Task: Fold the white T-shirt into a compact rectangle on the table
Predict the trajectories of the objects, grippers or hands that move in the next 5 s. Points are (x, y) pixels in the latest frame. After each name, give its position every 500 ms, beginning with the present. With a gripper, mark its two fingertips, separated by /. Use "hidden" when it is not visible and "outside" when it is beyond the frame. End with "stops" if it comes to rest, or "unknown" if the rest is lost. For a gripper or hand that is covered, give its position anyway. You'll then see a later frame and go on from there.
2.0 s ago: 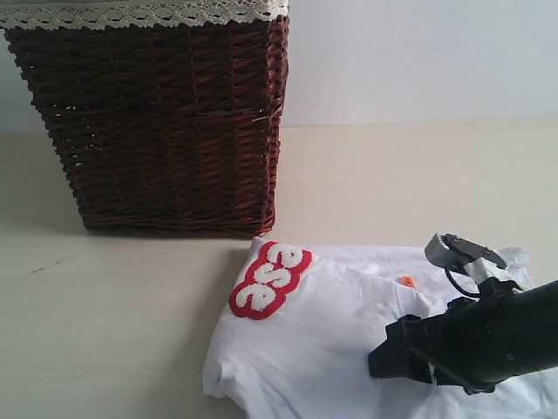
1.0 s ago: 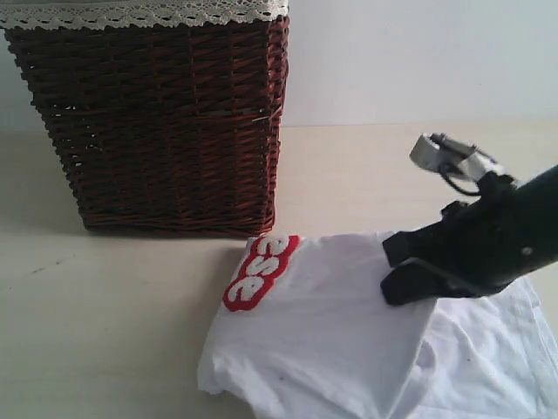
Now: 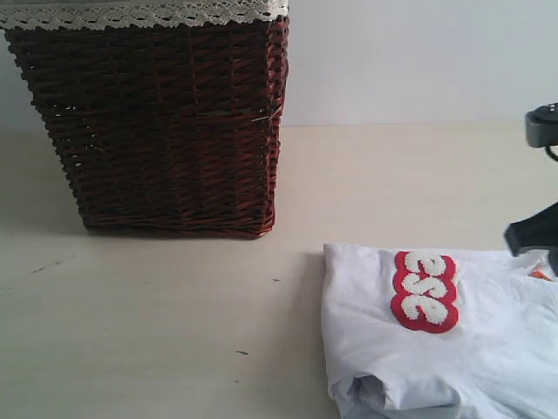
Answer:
robot's right gripper: (553, 269)/outside (418, 370)/(418, 370) (208, 333)/(208, 333) (532, 155)/(532, 155) (522, 162)/(523, 162) (526, 161)/(526, 161) outside outside outside outside outside

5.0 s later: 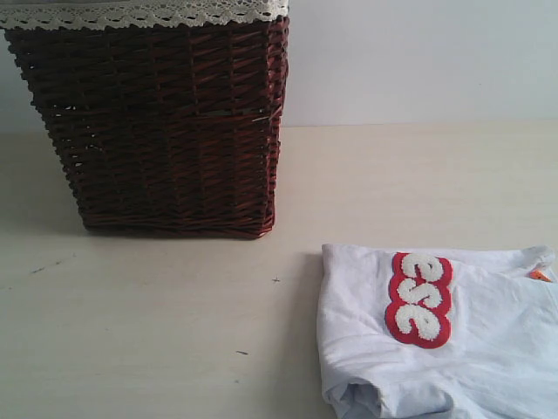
white T-shirt: (462, 339) (462, 339) (462, 339) (462, 339) (453, 337) (412, 331) (382, 336) (377, 334) stops
robot's right gripper: outside outside outside outside (423, 344)/(424, 343) (334, 338)/(335, 337) (342, 328)/(342, 327) (413, 342)/(413, 342) (384, 294)/(385, 294) (419, 166)/(420, 166) outside

